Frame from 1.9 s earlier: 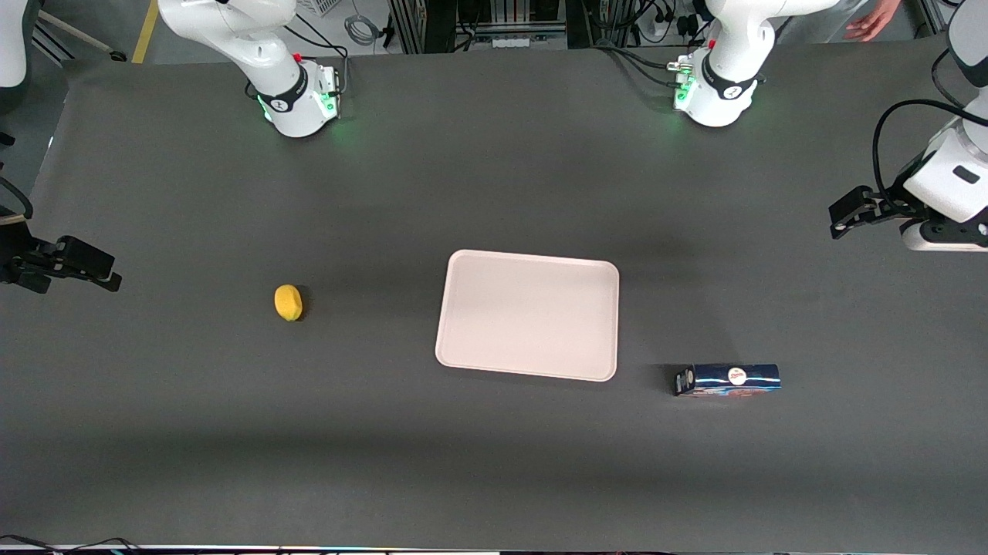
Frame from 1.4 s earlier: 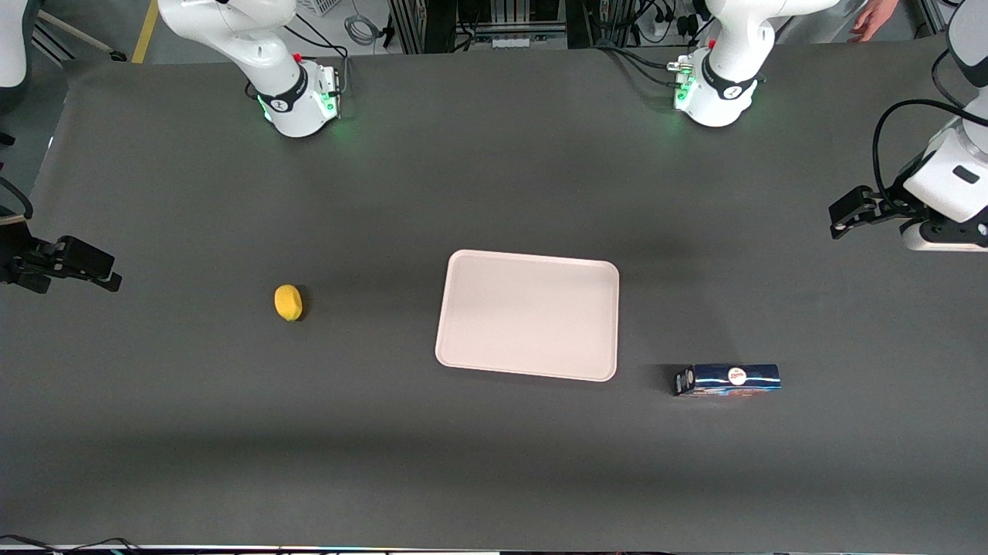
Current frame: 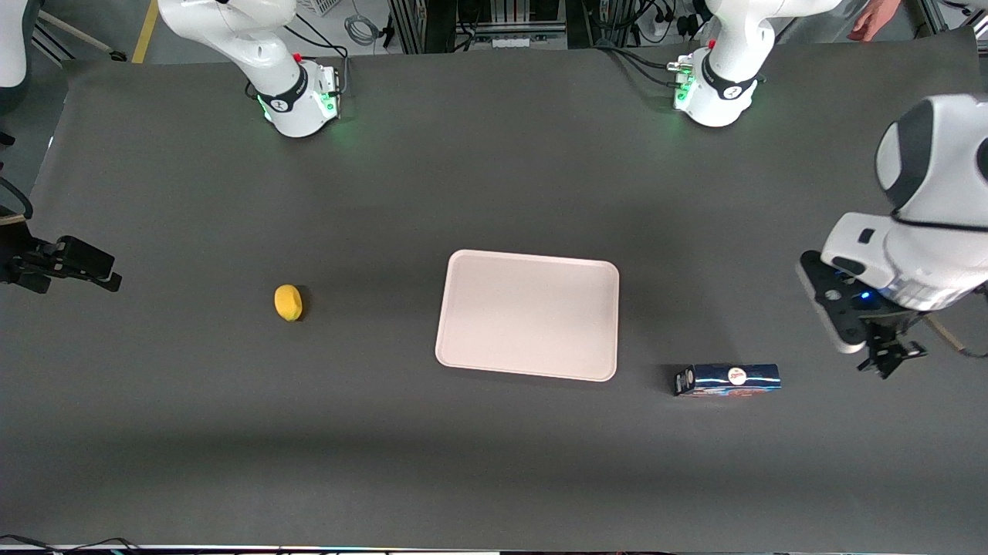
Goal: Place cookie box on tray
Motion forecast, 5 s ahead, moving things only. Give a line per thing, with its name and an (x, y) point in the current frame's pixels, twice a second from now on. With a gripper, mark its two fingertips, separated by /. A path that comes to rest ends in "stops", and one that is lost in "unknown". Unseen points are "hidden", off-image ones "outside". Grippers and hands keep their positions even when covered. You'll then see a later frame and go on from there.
dark blue cookie box: (727, 379) (727, 379) (727, 379) (727, 379) (727, 379) (727, 379) (727, 380) (728, 383) (733, 381) (718, 365) (669, 334)
right gripper: (851, 313)/(885, 376) (813, 335)/(830, 399) (779, 348)/(790, 412) (757, 355)/(768, 418) (740, 356)/(749, 415) (735, 355)/(745, 411) (733, 361)/(741, 404) (732, 369)/(739, 397) (735, 368)/(744, 395) (717, 352)/(732, 378) (661, 324)/(686, 343)

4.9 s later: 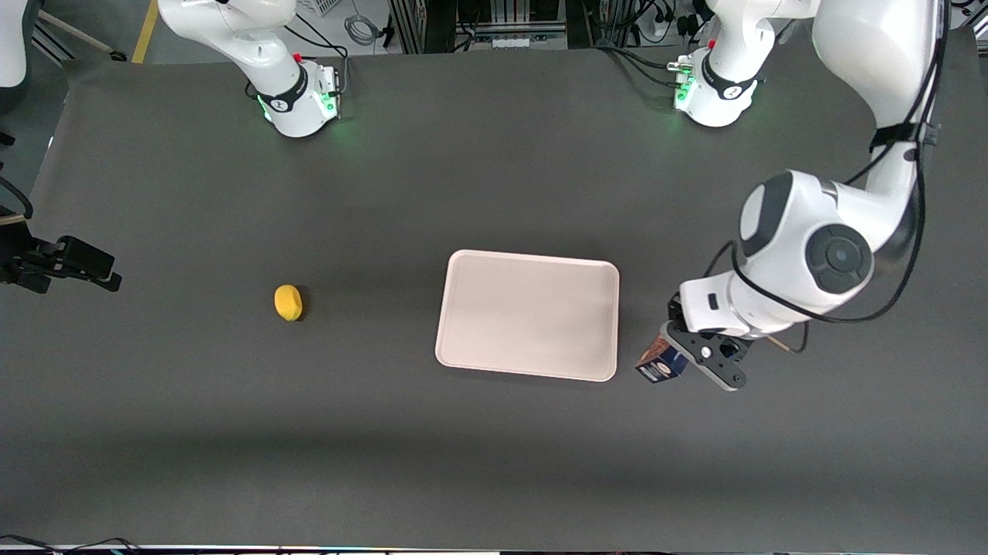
dark blue cookie box: (682, 339) (616, 315) (607, 313) (594, 316) stops
right gripper: (676, 327)/(699, 350) (602, 311)/(631, 315) (592, 310)/(622, 313) (581, 312)/(609, 315) (573, 313)/(609, 315) (563, 312)/(619, 316) (559, 313)/(626, 317) (584, 317)/(653, 320) (669, 312)/(739, 315) (790, 290)/(861, 293) (851, 262)/(924, 263)

